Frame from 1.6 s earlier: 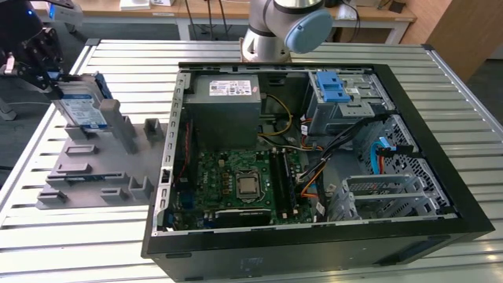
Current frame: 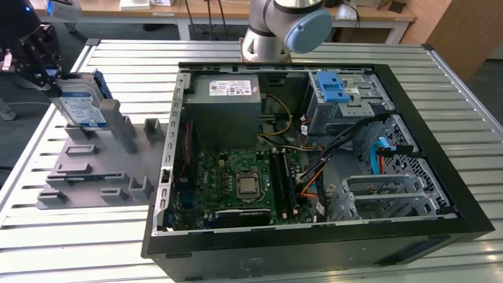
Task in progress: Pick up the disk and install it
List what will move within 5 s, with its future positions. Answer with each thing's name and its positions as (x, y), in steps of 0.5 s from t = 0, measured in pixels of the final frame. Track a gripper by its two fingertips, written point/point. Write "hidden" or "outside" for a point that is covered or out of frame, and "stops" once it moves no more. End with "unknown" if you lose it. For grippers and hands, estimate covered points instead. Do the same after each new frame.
hard disk in blue caddy: (83, 102) (83, 101) (82, 100) (82, 99) (81, 98) (81, 97) (81, 97) (80, 96) stops
gripper: (61, 89)/(55, 98) (61, 88)/(55, 98) (60, 87)/(54, 96) (59, 85)/(53, 95) (58, 85)/(52, 94) (58, 83)/(52, 93) (57, 82)/(51, 92) (56, 81)/(50, 91) stops

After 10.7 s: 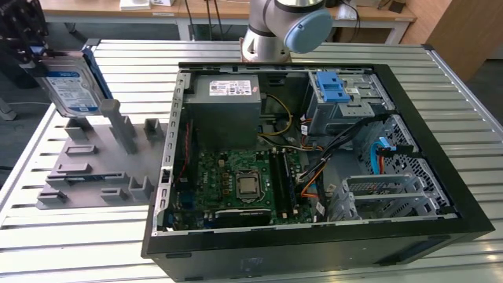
hard disk in blue caddy: (75, 84) (74, 83) (73, 81) (72, 79) (71, 77) (69, 74) (68, 72) (67, 70) (66, 68) (65, 66) (64, 64)
gripper: (48, 69)/(42, 78) (47, 67)/(41, 77) (46, 65)/(39, 75) (44, 63)/(38, 72) (43, 60)/(36, 70) (41, 58)/(34, 67) (40, 56)/(32, 65) (38, 53)/(31, 63) (36, 51)/(29, 60) (35, 49)/(27, 58) (33, 46)/(26, 56)

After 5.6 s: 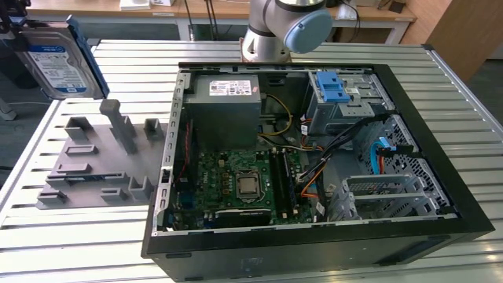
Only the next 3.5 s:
hard disk in blue caddy: (63, 61) (62, 59) (61, 57) (60, 55) (59, 53) (57, 50) (56, 47) (54, 45)
gripper: (32, 44)/(24, 53) (30, 42)/(22, 51) (29, 40)/(21, 49) (27, 37)/(19, 46) (25, 34)/(17, 44) (23, 31)/(15, 41) (21, 28)/(13, 38) (20, 25)/(11, 35)

